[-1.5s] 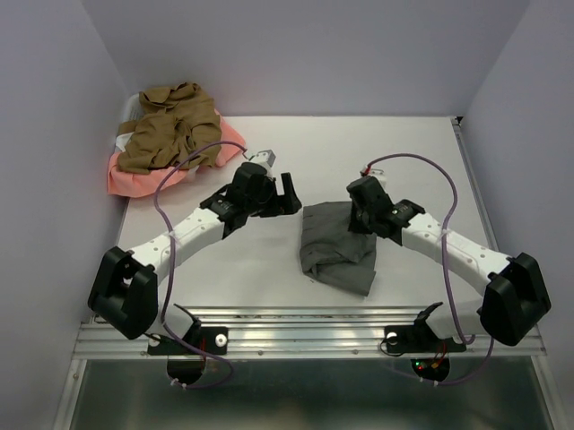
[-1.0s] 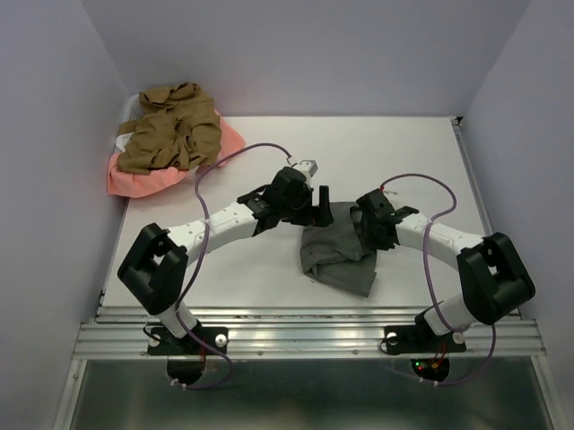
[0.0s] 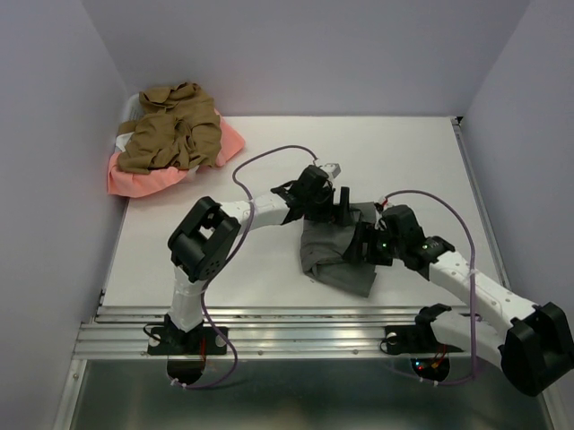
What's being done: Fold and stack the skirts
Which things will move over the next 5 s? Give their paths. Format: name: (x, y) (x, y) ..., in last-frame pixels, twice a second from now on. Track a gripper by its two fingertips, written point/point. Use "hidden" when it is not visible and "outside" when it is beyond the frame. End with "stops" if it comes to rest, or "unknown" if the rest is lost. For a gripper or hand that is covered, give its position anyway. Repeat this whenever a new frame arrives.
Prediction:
gray skirt: (339, 245) (344, 244) (350, 242) (346, 238) (345, 237) (348, 237) (351, 237) stops
robot's left gripper: (328, 219)/(352, 222) (328, 221)/(351, 223) (327, 220)/(351, 222) (318, 213)/(343, 214) (315, 183)/(342, 185) (276, 226)/(303, 226) (340, 237)/(361, 252) (344, 254)/(361, 271) (349, 263)/(365, 279) (354, 241)/(377, 255) (335, 231)/(362, 243)
robot's right gripper: (341, 257)/(361, 259) (349, 249)/(350, 250) (368, 248)/(373, 250) (366, 249)/(388, 254) (333, 219)/(358, 219) (312, 210)/(335, 211) (326, 212)/(349, 217) (325, 212)/(348, 217) (325, 211)/(348, 216) (330, 194)/(354, 198) (373, 237)/(401, 249)

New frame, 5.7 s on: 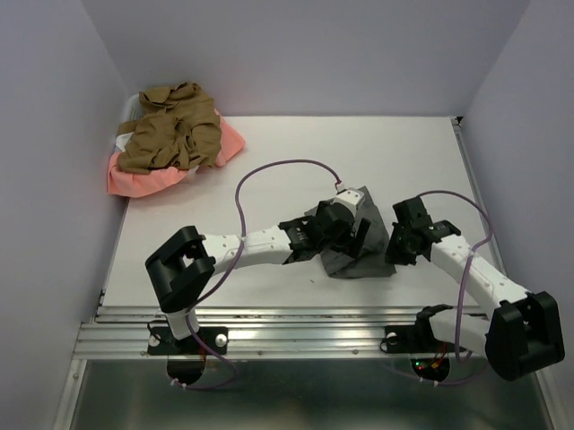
gray skirt: (353, 236) (347, 229) (341, 221) (333, 214) (330, 213) (329, 213) (343, 225) (319, 236) (313, 240) stops
robot's left gripper: (335, 231)/(362, 244) (338, 236)/(364, 250) (340, 243)/(365, 257) (334, 244)/(360, 257) (282, 215)/(313, 216) (239, 225)/(268, 219) (242, 228)/(271, 222) (247, 227)/(276, 221) (264, 234)/(291, 233) (270, 229)/(293, 229) (289, 229)/(289, 229)
robot's right gripper: (388, 260)/(389, 260) (389, 239)/(389, 239) (380, 227)/(381, 228) (351, 196)/(362, 201) (344, 158)/(369, 162) (291, 210)/(318, 207) (329, 235)/(357, 233) (304, 261)/(317, 243) (307, 214)/(329, 203) (312, 221)/(333, 212) (306, 226)/(323, 219)

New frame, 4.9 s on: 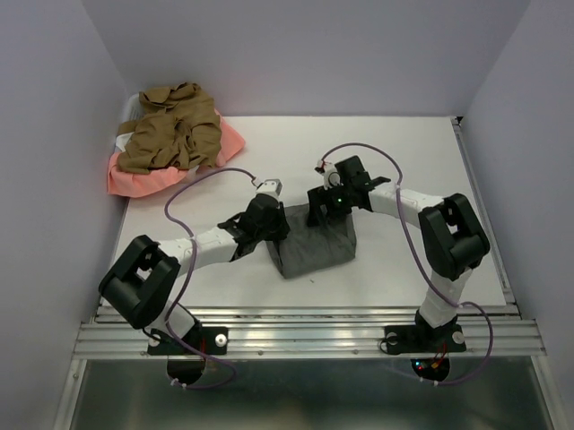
gray skirt: (313, 239) (314, 238) (316, 241) (318, 247) (320, 252) stops
robot's left gripper: (285, 228)/(289, 228) (299, 222)/(299, 222) (309, 231)/(309, 231) (314, 241)/(314, 241) (318, 247)/(318, 247) (316, 250)/(316, 250) (314, 247)/(314, 247) (315, 250)/(315, 250) (320, 263)/(320, 263) (320, 255)/(320, 255) (304, 240)/(304, 240)
robot's right gripper: (307, 225)/(324, 217) (311, 213)/(332, 207) (339, 194)/(365, 197) (341, 207)/(344, 207) (333, 221)/(333, 221) (326, 214)/(338, 215) (354, 216)/(380, 220) (351, 230)/(351, 230) (331, 234)/(331, 234) (326, 236)/(329, 237) (326, 215)/(337, 216)

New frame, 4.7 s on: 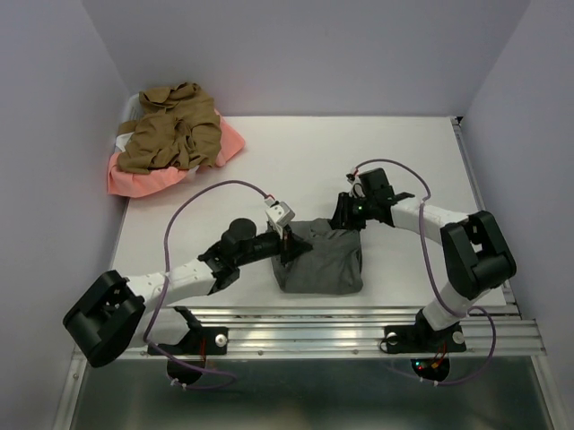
gray skirt: (317, 256) (318, 254) (316, 248) (316, 246) (316, 246) (317, 245) (318, 245) (318, 225) (356, 186) (389, 157) (406, 147)
robot's left gripper: (311, 244)/(311, 244) (302, 238)/(302, 238) (288, 226)/(300, 228) (287, 206)/(311, 210) (298, 227)/(320, 231) (301, 220)/(323, 223) (250, 183)/(279, 179) (214, 227)/(241, 216) (213, 222)/(241, 211) (202, 216)/(230, 203) (198, 215)/(225, 201)
robot's right gripper: (326, 229)/(332, 230) (325, 207)/(342, 208) (327, 216)/(348, 214) (318, 238)/(329, 234) (320, 253)/(335, 252) (324, 246)/(343, 245) (314, 236)/(341, 230) (309, 237)/(338, 233) (354, 192)/(380, 186) (387, 163)/(411, 156) (404, 151)/(429, 149)

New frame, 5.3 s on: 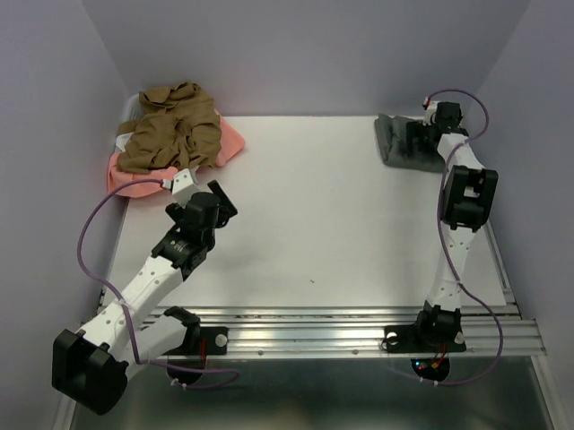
brown skirt: (172, 131) (172, 131) (172, 131) (172, 131) (172, 131) (172, 130) (176, 122) (201, 127) (281, 213) (285, 276) (284, 278)
robot's left gripper: (198, 213)/(225, 199) (202, 203)/(230, 189) (192, 207)/(219, 190) (189, 202)/(215, 183) (163, 127)/(191, 115) (178, 157)/(178, 157) (164, 112)/(164, 112) (205, 61)/(205, 61) (244, 86)/(244, 86) (263, 236)/(263, 236) (232, 256)/(253, 244)
robot's right gripper: (410, 151)/(436, 149) (408, 127)/(439, 122) (381, 205)/(409, 212) (384, 205)/(412, 214) (377, 212)/(404, 220) (378, 213)/(405, 221) (378, 213)/(405, 221) (377, 211)/(404, 218) (380, 207)/(407, 215) (382, 209)/(409, 217) (362, 218)/(387, 222)

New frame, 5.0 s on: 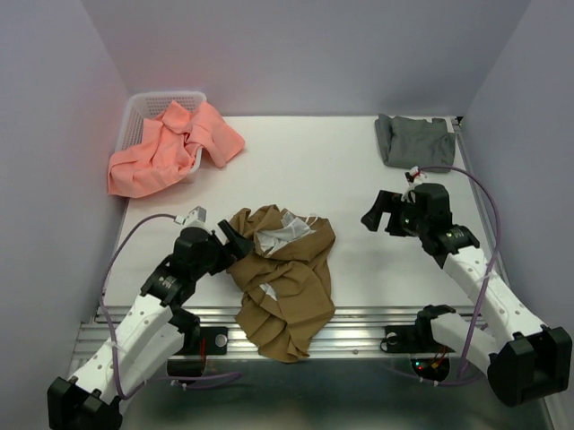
brown skirt: (283, 278) (283, 278) (283, 278) (279, 281) (277, 284) (277, 284) (279, 282) (281, 278) (284, 263) (294, 202) (339, 171)
robot's left gripper: (231, 256)/(253, 243) (238, 237)/(265, 228) (248, 241)/(261, 238) (247, 239)/(247, 239) (252, 251)/(252, 251) (246, 254)/(246, 254) (231, 252)/(248, 251) (233, 253)/(251, 252) (233, 249)/(233, 249) (229, 135)/(229, 135) (250, 160)/(250, 160)
robot's right gripper: (361, 219)/(386, 222) (357, 221)/(383, 224) (353, 225)/(378, 227) (335, 228)/(360, 226) (296, 208)/(320, 198) (313, 217)/(324, 213) (325, 218)/(325, 218) (328, 216)/(328, 216) (338, 210)/(338, 210) (389, 135)/(389, 135) (446, 138)/(446, 138)

